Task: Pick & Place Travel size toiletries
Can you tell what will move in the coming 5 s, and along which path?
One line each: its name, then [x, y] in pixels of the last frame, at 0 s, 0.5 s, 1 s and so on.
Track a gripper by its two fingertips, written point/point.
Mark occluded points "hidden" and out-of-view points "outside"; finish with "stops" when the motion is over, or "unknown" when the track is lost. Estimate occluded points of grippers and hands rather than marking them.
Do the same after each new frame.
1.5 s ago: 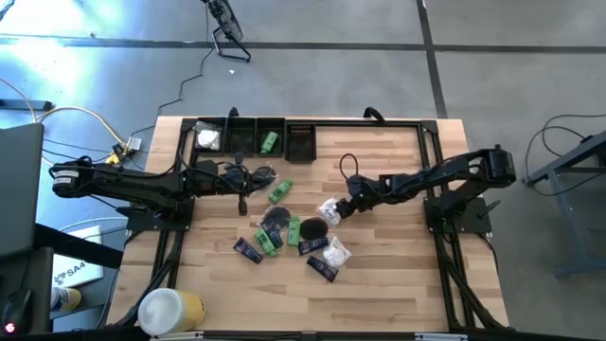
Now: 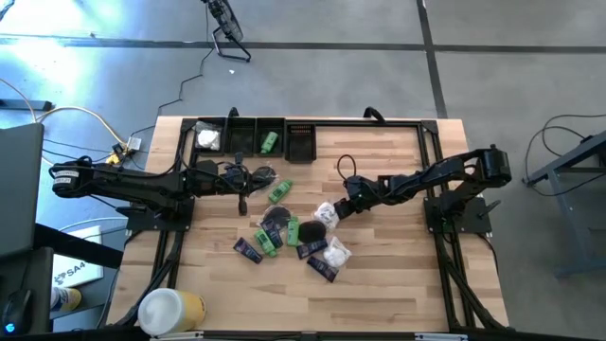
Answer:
white item in clear bag: [327, 215] [327, 213] [327, 210] [323, 196] [319, 182] [318, 175] [317, 170] [316, 164] [312, 168] stops
robot's left gripper: [271, 183]/[271, 183] [271, 183]/[271, 183] [271, 183]/[271, 183] [271, 182]/[271, 183] [271, 182]/[271, 182] [271, 182]/[271, 182] [268, 169]/[270, 176] [268, 160]/[272, 175] [288, 159]/[292, 173] [300, 160]/[303, 173] [309, 163]/[311, 177]
robot's right gripper: [335, 211]/[338, 210] [335, 212]/[336, 211] [331, 198]/[331, 198] [332, 178]/[332, 177] [329, 170]/[329, 170] [329, 168]/[329, 168] [329, 165]/[329, 164] [328, 159]/[328, 159] [324, 164]/[324, 164] stops

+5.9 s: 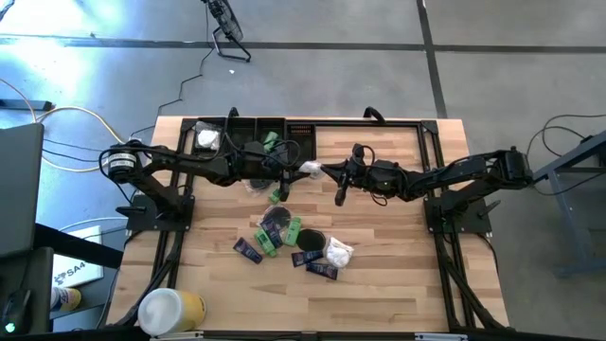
white item in clear bag: [312, 169] [314, 167] [288, 138] [245, 132] [222, 133] [217, 133] [213, 133] [210, 133] [209, 134] [209, 134] hidden
robot's left gripper: [310, 170]/[310, 173] [309, 168]/[310, 170] [279, 140]/[280, 142] [238, 138]/[241, 140] [218, 139]/[220, 140] [212, 141]/[214, 141] [214, 139]/[216, 139] [211, 139]/[213, 139] [207, 137]/[215, 138] [204, 133]/[215, 135] [213, 128]/[222, 131]
robot's right gripper: [321, 167]/[321, 167] [321, 172]/[326, 160] [331, 171]/[338, 158] stops

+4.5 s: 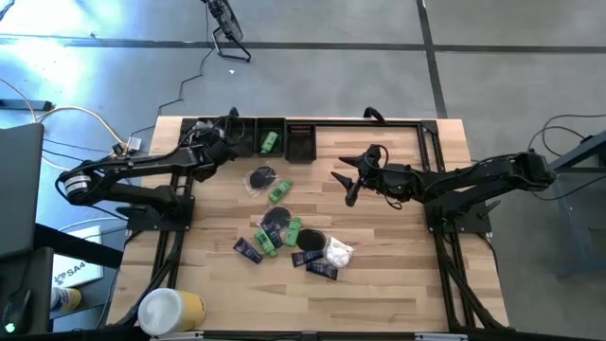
robot's left gripper: [204, 133]/[215, 135] [213, 128]/[222, 131] [223, 133]/[225, 133] [237, 143]/[238, 143] [261, 157]/[261, 157] [267, 159]/[267, 159] [267, 159]/[267, 159] [267, 159]/[267, 159] [266, 157]/[268, 160] [264, 153]/[270, 165] [265, 153]/[272, 166]

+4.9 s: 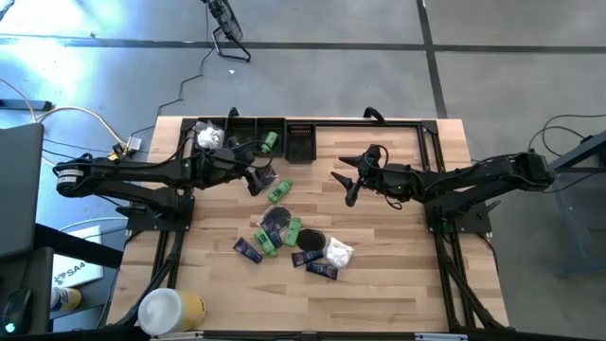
robot's left gripper: [264, 152]/[271, 165] [265, 154]/[273, 167] [270, 155]/[277, 168] [271, 157]/[278, 169] [272, 155]/[279, 168] [272, 155]/[279, 167] [283, 159]/[290, 170] [289, 159]/[298, 170] [286, 165]/[296, 175] [286, 169]/[296, 178] [287, 177]/[296, 187]
robot's right gripper: [331, 172]/[338, 159] [331, 172]/[338, 159] [332, 173]/[339, 160] [338, 174]/[340, 171] [359, 176]/[359, 176] [359, 182]/[359, 182] [369, 178]/[369, 177] stops

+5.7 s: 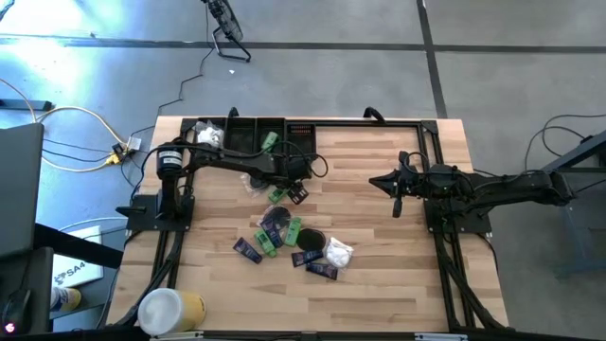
small green bottle: [279, 191] [279, 191] [279, 191] [279, 191] [279, 191] [280, 191] [283, 184] [285, 171] hidden hidden hidden
robot's left gripper: [287, 177]/[296, 187] [287, 178]/[295, 188] [288, 179]/[296, 188] [290, 181]/[294, 186] [290, 181]/[294, 185] [291, 181]/[294, 185] [296, 172]/[299, 177] [302, 159]/[305, 164] [303, 150]/[306, 155] [291, 157]/[294, 162] [279, 155]/[283, 160]

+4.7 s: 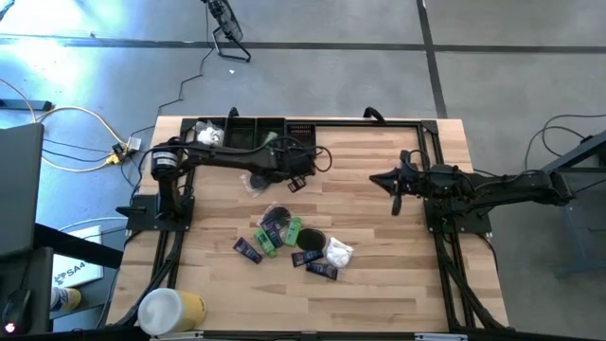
robot's left gripper: [286, 157]/[289, 162] [286, 143]/[290, 147] [279, 121]/[283, 124] [279, 121]/[284, 124] [277, 122]/[282, 125] [276, 122]/[282, 126] [286, 126]/[287, 126] [295, 137]/[295, 137] [302, 164]/[302, 164] [283, 168]/[283, 168] [267, 190]/[267, 190]

